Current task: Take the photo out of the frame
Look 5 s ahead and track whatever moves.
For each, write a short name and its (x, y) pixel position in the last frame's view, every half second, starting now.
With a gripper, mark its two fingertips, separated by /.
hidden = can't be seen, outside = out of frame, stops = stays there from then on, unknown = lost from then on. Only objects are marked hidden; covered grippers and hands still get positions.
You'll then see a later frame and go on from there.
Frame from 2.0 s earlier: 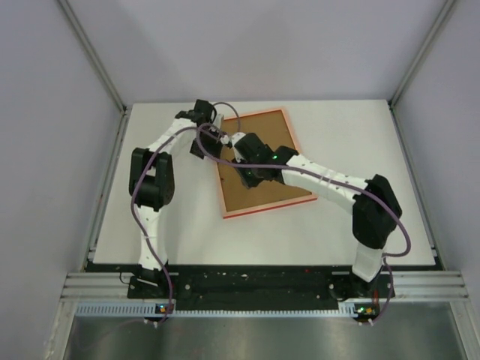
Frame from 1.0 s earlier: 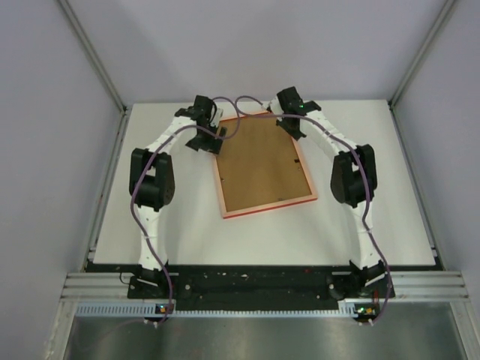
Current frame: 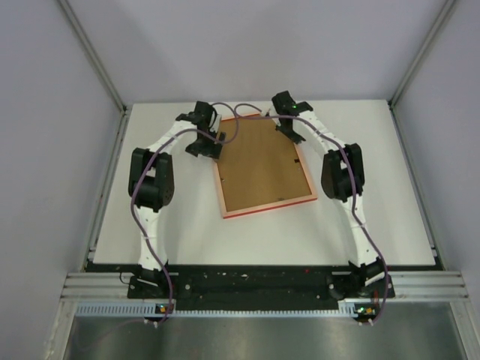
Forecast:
pink picture frame with brown backing: (260, 163) (260, 163) (261, 163) (261, 163) (262, 165) (262, 167) (263, 170) (262, 175) (262, 175) (261, 177) (261, 180)
red-handled screwdriver: hidden (301, 144) (303, 143) (304, 141) hidden hidden hidden hidden (315, 126) (312, 124) (308, 122)
robot's left gripper: (198, 156)/(217, 161) (198, 158)/(217, 161) (199, 159)/(217, 162) (204, 160)/(217, 162) (206, 160)/(220, 163) (212, 163)/(220, 164) (217, 164)/(223, 166) (217, 163)/(222, 166) (217, 163)/(222, 166) (218, 165)/(222, 167) (212, 164)/(226, 168)
robot's right gripper: (301, 140)/(303, 137) (300, 146)/(303, 144) (296, 147)/(300, 145) (299, 144)/(302, 141) (303, 139)/(307, 137) (306, 131)/(309, 128) (321, 141)/(323, 137) (328, 139)/(328, 135) (326, 130)/(323, 127) (319, 130)/(316, 126) (312, 119)/(310, 116)

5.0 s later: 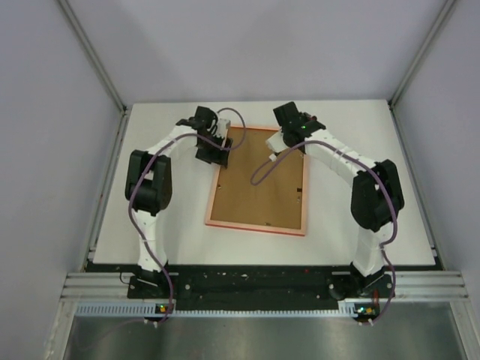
red-handled screwdriver: (307, 122) hidden (275, 155) (273, 152) (271, 146) (271, 145) (273, 139) (273, 131) (274, 117) (278, 112) (282, 112)
robot's left gripper: (211, 163)/(226, 167) (229, 133)/(242, 137) (255, 132)/(257, 131) (263, 147)/(265, 146) (265, 150)/(266, 150) (267, 148)/(267, 148) (266, 145)/(266, 145) (261, 138)/(261, 138) (263, 122)/(263, 122) (269, 119)/(269, 119) (273, 120)/(273, 120)
robot's right gripper: (313, 121)/(310, 117) (295, 145)/(295, 140) (287, 162)/(288, 157) (284, 158)/(285, 153) (284, 153)/(284, 148) (285, 153)/(285, 147) (283, 159)/(287, 134) (304, 122)/(321, 105) (312, 111)/(311, 120) (289, 110)/(287, 118) (289, 101)/(288, 105)

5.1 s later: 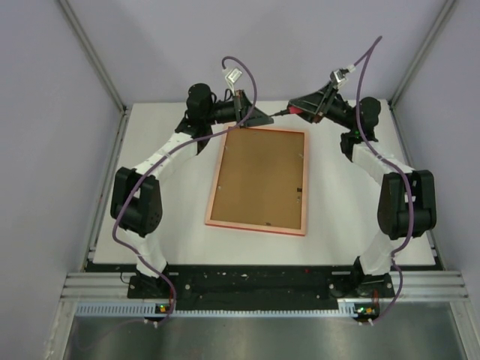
red-handled screwdriver: (283, 112) (281, 107) (288, 102) (308, 109) (312, 136) (305, 137) (302, 137) (302, 139) (300, 141) (301, 142) (304, 144)
robot's left gripper: (273, 120)/(273, 120) (273, 120)/(273, 120) (260, 128)/(268, 126) (216, 138)/(235, 140) (200, 151)/(221, 156) (203, 166)/(221, 172) (209, 167)/(220, 171) (212, 168)/(220, 171) (214, 167)/(218, 169) stops
robot's right gripper: (289, 101)/(287, 105) (285, 104)/(284, 106) (290, 87)/(292, 89) (311, 118)/(316, 118) (309, 132)/(313, 131) (298, 132)/(302, 131) (299, 129)/(303, 127) (296, 132)/(300, 130) (296, 135)/(300, 133) (295, 137)/(298, 135) (299, 136)/(303, 135)

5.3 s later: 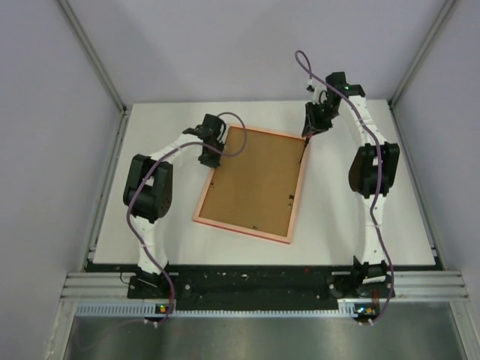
pink picture frame with brown backing: (255, 182) (252, 187) (251, 193) stops
red-handled screwdriver: (306, 145) (301, 154) (304, 164) (307, 159) (319, 140) (334, 150) (343, 165) (344, 175) (340, 180) stops
robot's right gripper: (303, 137)/(306, 136) (294, 145)/(298, 144) (297, 156)/(300, 156) (304, 147)/(308, 148) (313, 124)/(317, 124) (334, 141)/(338, 140) (340, 159)/(344, 158) (340, 173)/(346, 172) (335, 166)/(353, 164) (304, 152)/(320, 145) (301, 180)/(315, 178)

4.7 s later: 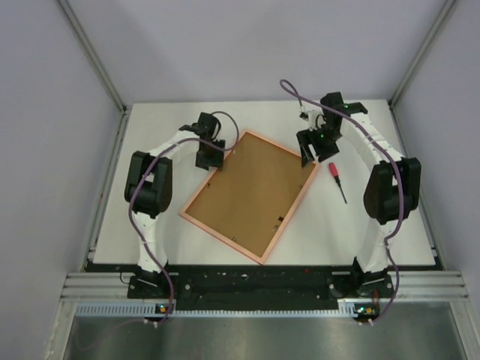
pink picture frame with brown backing: (251, 193) (249, 193) (250, 188) (253, 182) (255, 182) (255, 182) (257, 182) (260, 178) (265, 177) stops
robot's left gripper: (208, 169)/(221, 170) (205, 170)/(218, 170) (205, 172)/(217, 172) (211, 176)/(222, 176) (209, 179)/(220, 178) (209, 182)/(220, 180) (211, 183)/(222, 181) (214, 188)/(225, 186) (217, 180)/(228, 178) (218, 166)/(229, 164) (218, 164)/(228, 163)
robot's right gripper: (303, 166)/(318, 161) (298, 188)/(311, 187) (292, 178)/(304, 178) (278, 154)/(290, 152) (286, 162)/(295, 157) (291, 159)/(302, 154) (297, 157)/(309, 155) (290, 148)/(299, 147) (289, 145)/(299, 140) (285, 138)/(295, 132) (284, 147)/(292, 142)

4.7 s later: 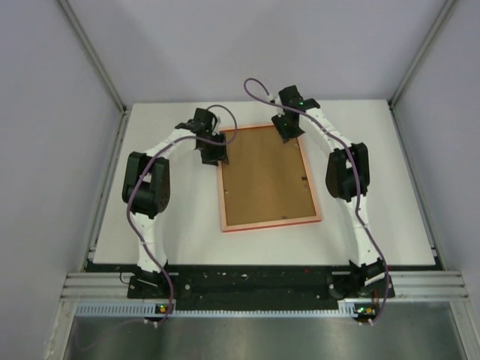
robot's right gripper: (285, 141)/(294, 137) (284, 146)/(292, 142) (282, 146)/(291, 142) (283, 146)/(292, 142) (286, 146)/(295, 142) (288, 146)/(296, 142) (286, 148)/(297, 144) (286, 151)/(298, 147) (285, 149)/(298, 148) (285, 155)/(297, 150) (283, 158)/(296, 153)

